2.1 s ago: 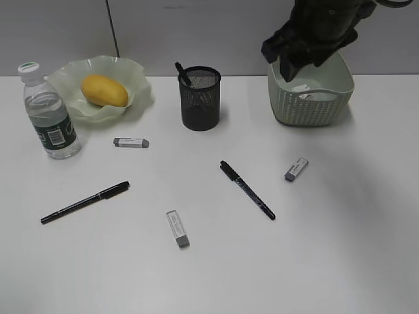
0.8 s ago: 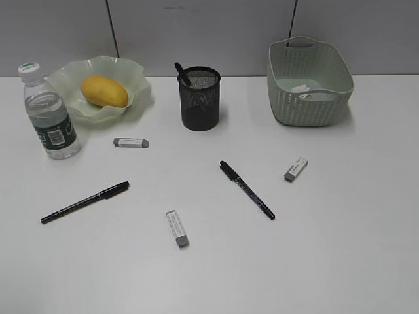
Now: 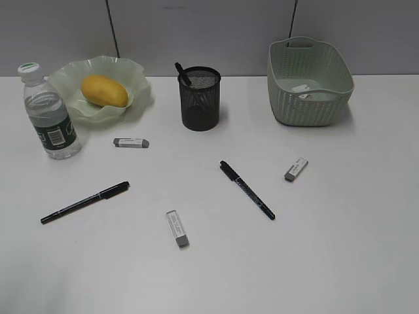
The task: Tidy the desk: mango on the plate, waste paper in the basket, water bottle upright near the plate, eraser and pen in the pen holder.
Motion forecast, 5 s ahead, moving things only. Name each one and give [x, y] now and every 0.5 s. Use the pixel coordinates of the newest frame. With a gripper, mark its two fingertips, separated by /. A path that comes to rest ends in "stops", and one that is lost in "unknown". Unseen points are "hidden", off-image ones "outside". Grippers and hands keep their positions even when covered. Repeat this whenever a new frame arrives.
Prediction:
black marker pen: [86, 202] [86, 202] [86, 202] [86, 202] [86, 202] [86, 202] [84, 202] [82, 199] [123, 125] [171, 42] [193, 63]
robot's left gripper: outside outside [52, 138]/[77, 150] [84, 170]/[102, 186] [97, 175]/[112, 191] [103, 175]/[116, 190] [104, 184]/[115, 197] [105, 188]/[109, 193] [136, 81]/[141, 85] outside [193, 33]/[200, 32]

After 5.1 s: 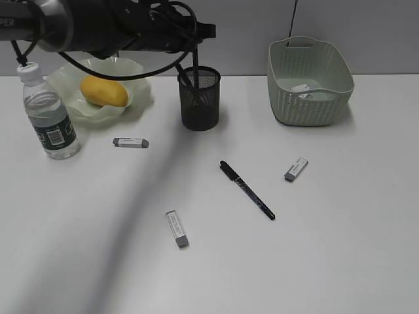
black marker pen: [196, 71] [206, 90] stops
robot's left gripper: [194, 36]/[201, 36] [189, 33]/[212, 31] [182, 29]/[206, 35] [112, 70]/[139, 79] [51, 82]/[79, 91] outside outside stops
robot's right gripper: outside outside outside outside outside outside outside outside [362, 172]/[394, 159] [265, 132]/[291, 124] [224, 146]/[246, 137]

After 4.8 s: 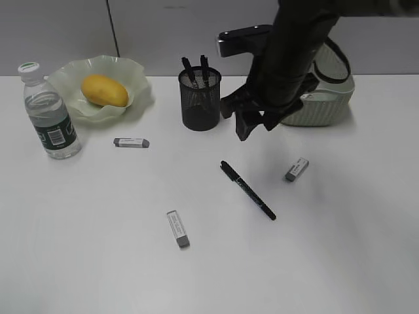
black marker pen: [247, 190] [247, 190] [247, 190] [249, 190] [240, 155] [202, 60] [191, 51] [195, 71] [198, 87] stops
robot's right gripper: [240, 133]/[264, 125] [221, 158]/[242, 149] [219, 170]/[239, 160] [223, 176]/[238, 169] [228, 157]/[235, 154] [186, 30]/[194, 27] [170, 7]/[178, 4] [173, 48]/[180, 43] [174, 52]/[193, 40] [232, 74]/[253, 59] [239, 86]/[262, 72]

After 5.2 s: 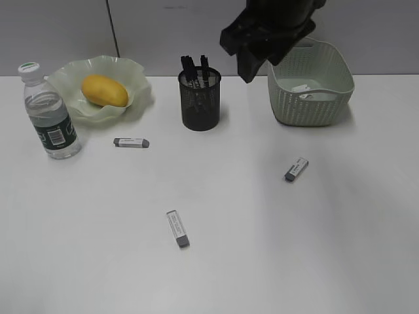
robot's left gripper: outside outside outside outside outside outside [37, 71]/[62, 84] [96, 98]/[114, 112] [115, 114]/[123, 131] [118, 126]/[123, 144] [122, 134]/[127, 150]
robot's right gripper: [243, 76]/[268, 62] [334, 137]/[368, 115] outside outside stops

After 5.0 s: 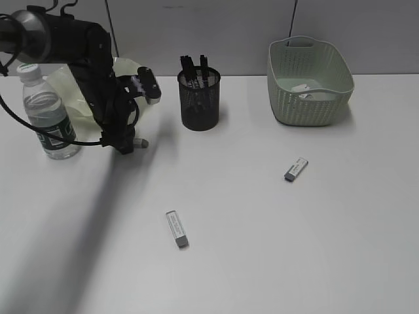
grey eraser in white sleeve: [131, 143] [131, 143] [134, 137] [147, 102] [176, 46] [186, 71] [195, 96] [202, 115] stops
robot's left gripper: [123, 134]/[128, 150] [126, 132]/[130, 147] [130, 142]/[131, 148] [140, 103]/[143, 108] [176, 39]/[182, 42] [195, 56]/[201, 58] [193, 58]/[204, 63] [196, 33]/[208, 39] [123, 64]/[138, 70] [46, 77]/[66, 83] outside

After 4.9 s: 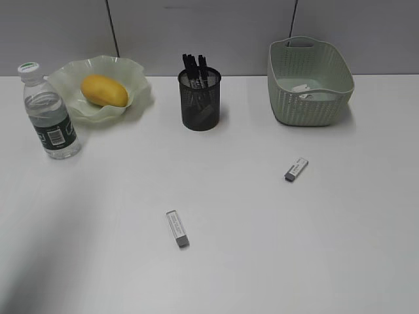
grey eraser in white sleeve: [297, 169] [297, 169] [297, 169] [297, 169] [297, 169] [297, 169] [297, 169] [297, 169] [297, 169] [291, 163] [250, 107]
robot's right gripper: outside outside [393, 232]/outside [315, 184]/[354, 179] [298, 146]/[331, 151] [286, 161]/[314, 169] [281, 163]/[304, 170] [285, 164]/[307, 171] [287, 168]/[303, 173] [290, 167]/[300, 170] [240, 101]/[250, 102]

